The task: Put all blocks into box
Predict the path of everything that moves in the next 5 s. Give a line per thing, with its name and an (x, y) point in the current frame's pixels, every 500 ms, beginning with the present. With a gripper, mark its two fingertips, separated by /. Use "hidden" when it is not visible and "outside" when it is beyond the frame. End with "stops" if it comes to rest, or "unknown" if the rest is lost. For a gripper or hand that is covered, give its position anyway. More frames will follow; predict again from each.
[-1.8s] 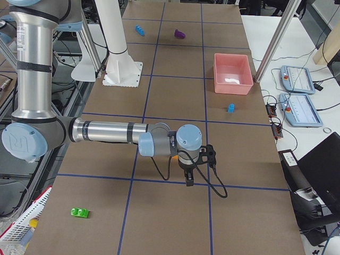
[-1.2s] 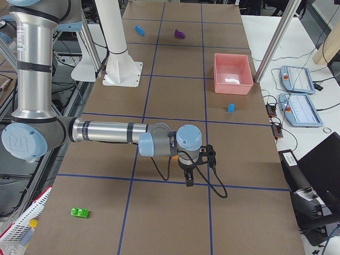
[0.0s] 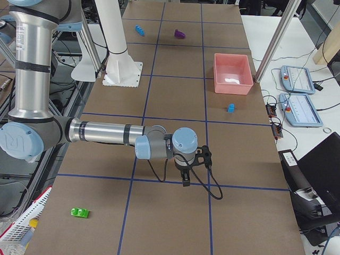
orange block: hidden hidden hidden (176, 153) (180, 146) (185, 140) (195, 121) (210, 92) (220, 74) (221, 78) (222, 80)
purple block: (180, 35) (180, 35) (180, 35) (180, 35) (180, 35) (180, 35) (180, 35) (180, 35) (180, 35) (183, 36) (191, 39)
robot's left gripper: outside/(189, 0) (190, 2)/(188, 5) (189, 4)/(187, 7) (188, 5)/(186, 8) (187, 7)/(186, 10) (185, 14)/(183, 17) (181, 23)/(177, 28) (179, 28)/(175, 33) (178, 31)/(175, 35) (178, 34)/(177, 36) (189, 38)/(188, 40)
robot's right gripper: (183, 162)/(185, 181) (178, 151)/(180, 167) (175, 146)/(175, 161) (179, 145)/(178, 159) (177, 149)/(177, 159) (181, 146)/(180, 151) (201, 115)/(201, 120) (214, 82)/(214, 86) (222, 71)/(221, 75) (224, 71)/(223, 75) (226, 65)/(224, 73)

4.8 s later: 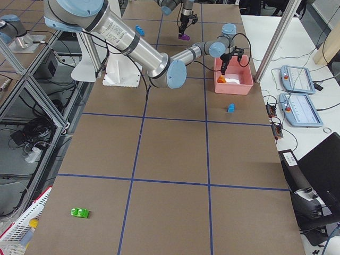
purple block: (184, 37) (202, 43) (218, 50) (220, 57) (223, 64) (225, 71) stops
green block: (80, 213) (80, 213) (80, 213) (80, 213) (80, 213) (80, 213) (80, 213) (80, 213) (107, 199) (139, 184) (166, 159)
robot's left gripper: (182, 36)/(181, 38) (198, 40)/(198, 42) (215, 50)/(215, 52) (224, 56)/(225, 59) (226, 50)/(229, 55) (214, 40)/(216, 45) (197, 29)/(196, 34) (190, 24)/(189, 29) (183, 20)/(181, 26) (174, 18)/(168, 23) (160, 24)/(153, 27)
robot's right gripper: (225, 69)/(223, 75) (227, 66)/(224, 76) (218, 93)/(216, 106) (188, 131)/(186, 146) (148, 162)/(146, 179) (114, 182)/(108, 201) (94, 199)/(86, 218) (85, 204)/(76, 223) (84, 207)/(80, 215) (115, 193)/(112, 200) (179, 150)/(178, 156)

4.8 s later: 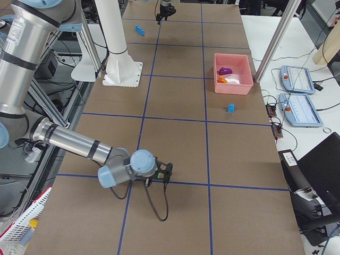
green block: (157, 175) (179, 137) (202, 100) (219, 72) (220, 71) (220, 71) hidden hidden hidden hidden hidden
long blue block: (140, 30) (140, 30) (140, 30) (140, 30) (140, 30) (140, 30) (140, 28) (150, 29) (172, 33) (194, 37) (214, 43)
robot's left gripper: (166, 21)/(159, 25) (154, 26)/(147, 29) (149, 28)/(141, 30) (145, 29)/(137, 31) (144, 29)/(136, 32) (144, 30)/(137, 32) (142, 30)/(138, 31) (145, 28)/(142, 30) (163, 32)/(161, 33) (193, 37)/(191, 38) (215, 43)/(214, 45)
robot's right gripper: (153, 172)/(151, 178) (205, 120)/(204, 126) (217, 87)/(216, 92) (221, 70)/(220, 74) (223, 69)/(221, 72) (221, 69)/(219, 73) (228, 63)/(224, 73) (238, 76)/(234, 87) (237, 96)/(234, 107) (231, 102)/(229, 112) (232, 103)/(230, 113)

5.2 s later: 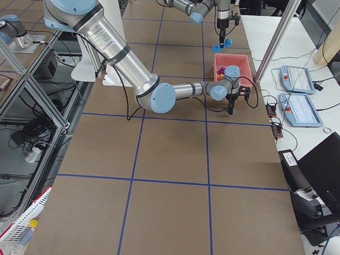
long blue block: (222, 46) (225, 52) (229, 59) (232, 66) stops
small blue block: hidden hidden hidden (242, 74) (237, 75) (232, 76) (226, 76) stops
robot's left gripper: (222, 47)/(221, 49) (233, 52)/(233, 54) (239, 42)/(238, 48) (238, 34)/(237, 39) (232, 22)/(230, 26) (218, 8)/(215, 12) outside/(202, 1) outside outside outside outside
robot's right gripper: (233, 104)/(231, 114) (232, 103)/(230, 113) (234, 103)/(234, 107) (242, 74)/(241, 78) (231, 65)/(229, 69) (228, 60)/(225, 68) (230, 67)/(226, 77) (213, 104)/(211, 118) (189, 143)/(188, 160) (179, 155)/(178, 173) (179, 157)/(178, 176)

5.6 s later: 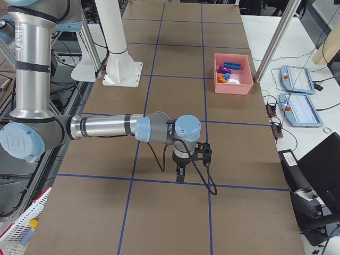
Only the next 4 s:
robot's right gripper: (180, 160)/(180, 178) (180, 160)/(180, 179) (179, 161)/(178, 179) (173, 162)/(171, 181) stops

